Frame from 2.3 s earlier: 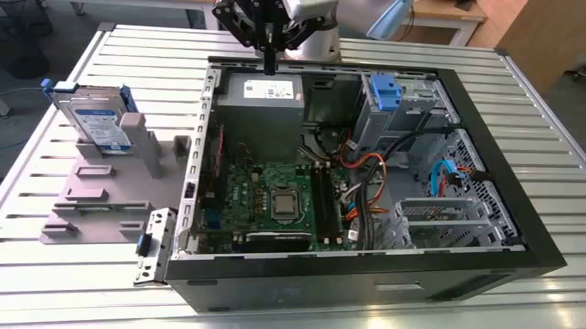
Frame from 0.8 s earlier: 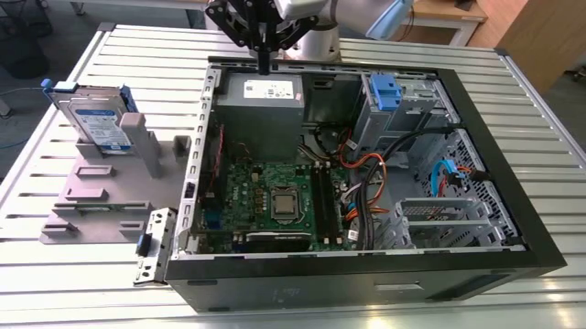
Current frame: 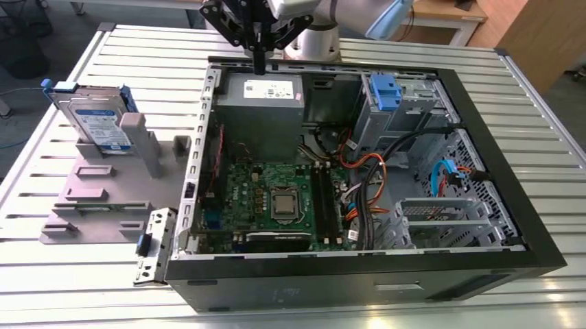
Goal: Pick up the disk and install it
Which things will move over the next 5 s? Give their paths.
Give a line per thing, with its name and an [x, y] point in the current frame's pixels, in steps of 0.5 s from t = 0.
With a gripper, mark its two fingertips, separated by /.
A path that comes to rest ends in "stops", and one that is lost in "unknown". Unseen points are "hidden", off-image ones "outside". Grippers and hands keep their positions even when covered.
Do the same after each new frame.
black robot gripper: [256, 74]/[263, 74] [254, 74]/[260, 74] [252, 74]/[258, 74] [249, 74]/[256, 74] [246, 74]/[253, 74] [242, 73]/[248, 73] [236, 73]/[243, 73] [230, 72]/[237, 72] [224, 72]/[231, 72] [219, 72]/[225, 71] [212, 72]/[218, 71]

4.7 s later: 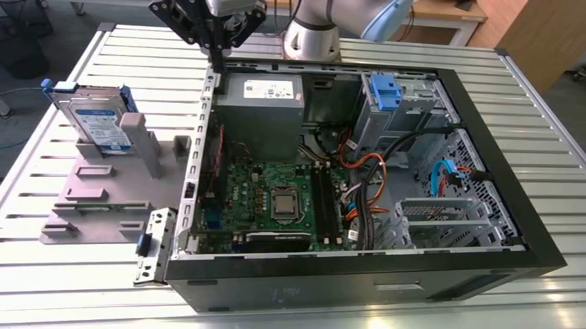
black robot gripper: [216, 72]/[223, 71] [209, 72]/[216, 71] [202, 71]/[209, 71] [195, 71]/[202, 70] [188, 71]/[195, 70] [181, 71]/[187, 70] [171, 70]/[178, 69] [162, 70]/[168, 69] [151, 70]/[157, 69] [141, 69]/[147, 69] [132, 69]/[138, 69]

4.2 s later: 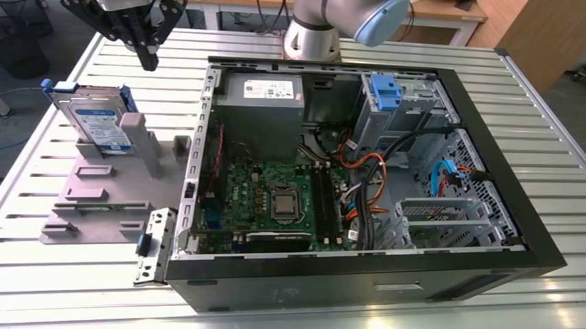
black robot gripper: [146, 69]/[153, 69] [137, 69]/[144, 69] [128, 69]/[134, 69] [118, 69]/[125, 69] [109, 69]/[115, 69] [103, 70]/[109, 69] [97, 71]/[103, 70] [94, 74]/[101, 73] [91, 76]/[97, 75] [87, 78]/[93, 77] [83, 80]/[89, 79]

